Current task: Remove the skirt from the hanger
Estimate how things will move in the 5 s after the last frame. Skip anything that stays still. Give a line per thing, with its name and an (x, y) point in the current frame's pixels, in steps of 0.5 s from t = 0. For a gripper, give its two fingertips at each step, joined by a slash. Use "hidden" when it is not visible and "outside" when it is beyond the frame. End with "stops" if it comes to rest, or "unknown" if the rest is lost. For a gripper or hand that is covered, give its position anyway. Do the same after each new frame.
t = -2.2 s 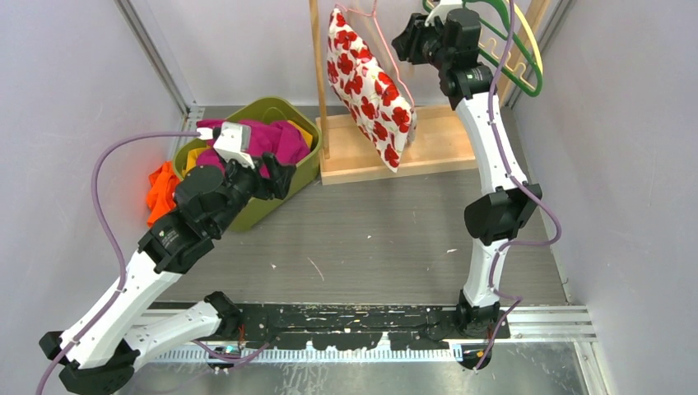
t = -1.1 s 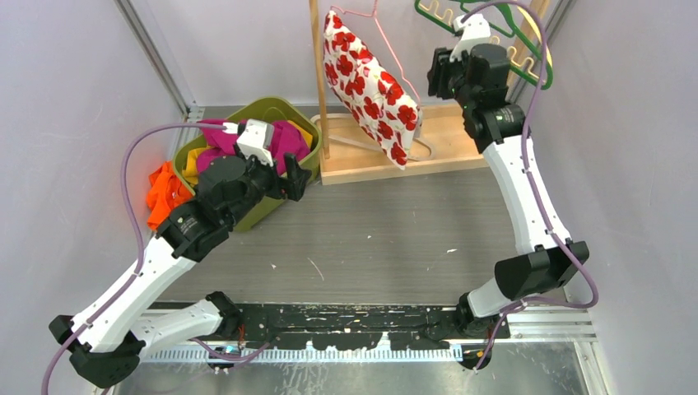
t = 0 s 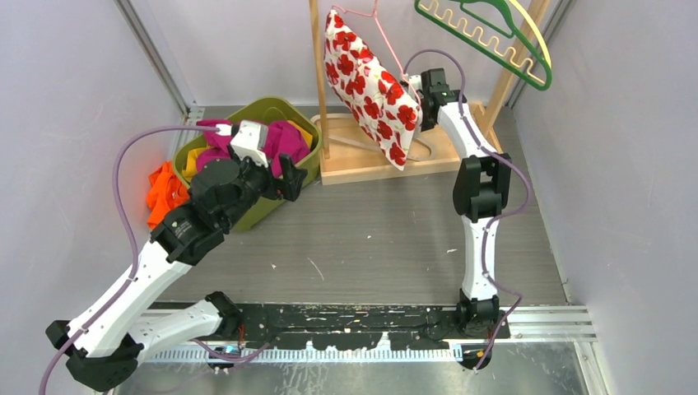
beige plastic hanger: (372, 135) (372, 135) (372, 135) (372, 135) (374, 134) (376, 133) (380, 126) (396, 106) (413, 87) (421, 75) (419, 70)
robot's left gripper: (273, 160)/(305, 169) (278, 161)/(310, 169) (280, 161)/(312, 169) (281, 159)/(313, 168) (281, 159)/(313, 167) (288, 161)/(319, 170) (283, 159)/(314, 168) (276, 162)/(306, 171) (277, 169)/(306, 177) stops
robot's right gripper: (403, 135)/(413, 132) (407, 143)/(417, 140) (409, 147)/(421, 144) (416, 141)/(429, 138) (423, 140)/(436, 136) (426, 145)/(438, 142) (425, 150)/(427, 150) (438, 138)/(442, 138) (473, 132)/(478, 130) (479, 105)/(485, 104) (472, 101)/(478, 100)

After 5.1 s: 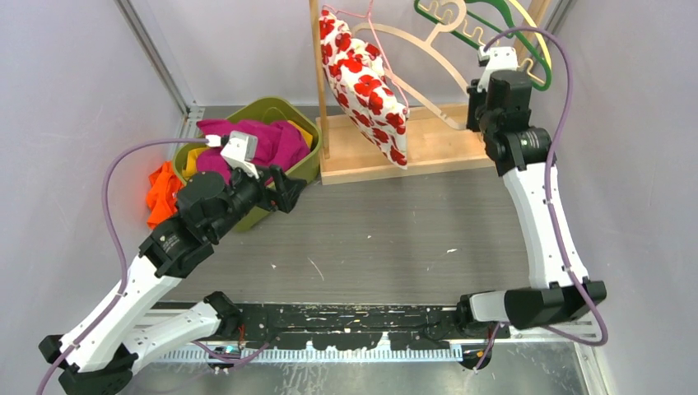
beige plastic hanger: (419, 69) (434, 92) (449, 126) (453, 155) (453, 159) (457, 159) (455, 159) (450, 158) (443, 139) (436, 118) (432, 92)
robot's left gripper: (275, 170)/(305, 179) (281, 178)/(308, 188) (277, 178)/(305, 188) (281, 179)/(309, 188) (284, 182)/(312, 192) (283, 187)/(311, 197) (283, 190)/(311, 200) (279, 188)/(308, 198) (277, 188)/(306, 197) stops
robot's right gripper: (473, 110)/(479, 110) (485, 108)/(492, 108) (491, 98)/(492, 98) (456, 153)/(465, 154) (444, 173)/(454, 174) (443, 184)/(453, 185) (442, 189)/(455, 189) (441, 185)/(443, 185) (446, 165)/(451, 166) (441, 134)/(443, 134) (450, 108)/(452, 108)

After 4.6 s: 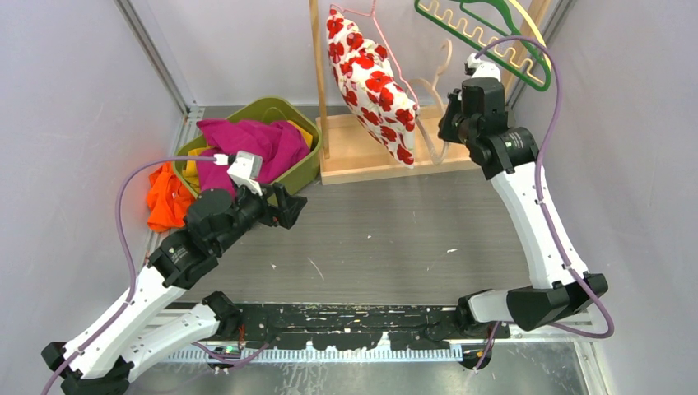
beige plastic hanger: (434, 112) (431, 85) (429, 57) (433, 51) (436, 45) (434, 35) (434, 33) (434, 39) (441, 46) (435, 152) (420, 234)
robot's left gripper: (277, 187)/(305, 197) (272, 184)/(301, 193) (270, 182)/(300, 190) (280, 184)/(309, 193) (273, 181)/(303, 190) (267, 177)/(300, 186) stops
robot's right gripper: (444, 125)/(445, 125) (450, 93)/(452, 93) (443, 74)/(445, 74) (462, 93)/(464, 93) (445, 68)/(447, 68) (441, 55)/(443, 55) (437, 53)/(439, 54) (431, 62)/(436, 62) (430, 62)/(455, 63) (450, 62)/(479, 63) (453, 69)/(483, 71)

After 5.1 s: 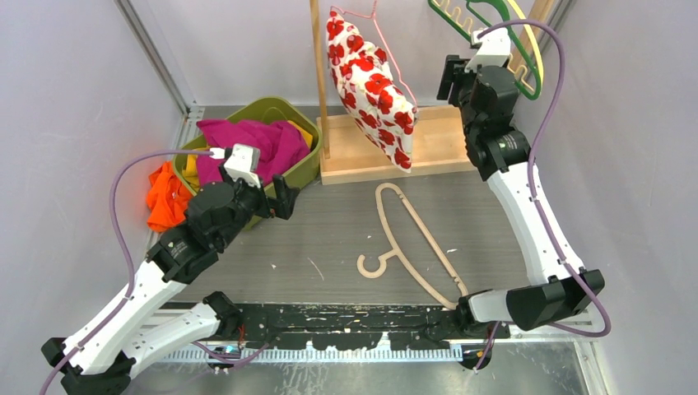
beige plastic hanger: (416, 247) (416, 247) (416, 247) (416, 247) (416, 247) (416, 247) (416, 247) (415, 247) (411, 246) (407, 246) (402, 245)
robot's left gripper: (263, 178)/(298, 187) (267, 179)/(301, 188) (275, 182)/(309, 191) (284, 189)/(316, 198) (286, 193)/(317, 203) (285, 198)/(316, 207) (285, 201)/(315, 210) (280, 199)/(310, 208) (276, 202)/(307, 209) stops
robot's right gripper: (448, 74)/(477, 74) (438, 87)/(464, 87) (433, 110)/(454, 109) (413, 183)/(432, 180) (395, 231)/(413, 228) (403, 260)/(420, 259) (407, 276)/(426, 275) (402, 275)/(423, 271) (395, 272)/(414, 271) (392, 272)/(410, 272) (395, 264)/(397, 263)

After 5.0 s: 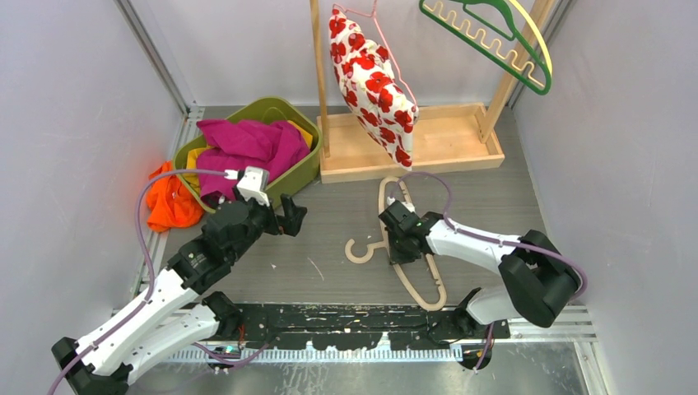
beige plastic hanger: (402, 244) (386, 253) (383, 214) (393, 132) (400, 114) (386, 113) (369, 102) (357, 111) (355, 123) stops
robot's left gripper: (273, 199)/(305, 206) (269, 197)/(301, 205) (267, 197)/(298, 204) (265, 195)/(296, 203) (274, 183)/(305, 192) (319, 137)/(340, 152) (333, 134)/(352, 153) (342, 134)/(364, 154) (327, 123)/(350, 140) (336, 117)/(360, 131) (338, 117)/(358, 128)
robot's right gripper: (395, 264)/(398, 264) (377, 266)/(381, 265) (376, 238)/(380, 237) (391, 166)/(396, 165) (387, 157)/(392, 155) (378, 153)/(383, 151) (356, 143)/(361, 141) (349, 149)/(353, 148) (350, 163)/(354, 162) stops

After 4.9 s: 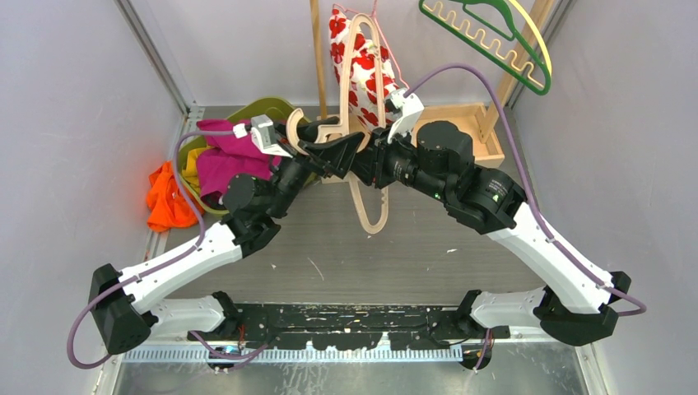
beige plastic hanger: (353, 124) (357, 126) (360, 124) (353, 113) (345, 100) (341, 82) (337, 64) (328, 49) (336, 50) stops
robot's left gripper: (337, 117)/(360, 130) (346, 118)/(359, 125) (349, 110)/(361, 117) (317, 90)/(333, 96) (351, 76)/(367, 82) (318, 27)/(335, 29) (337, 31)/(352, 33) (317, 11)/(332, 10) (328, 19)/(342, 18) (332, 25)/(344, 24) (329, 28)/(342, 27)
robot's right gripper: (346, 162)/(350, 160) (347, 162)/(351, 160) (349, 157)/(353, 155) (371, 171)/(387, 164) (393, 166)/(409, 160) (396, 165)/(412, 159) (396, 159)/(412, 154) (396, 154)/(411, 149) (398, 151)/(412, 146) (397, 149)/(412, 145) (357, 152)/(374, 144)

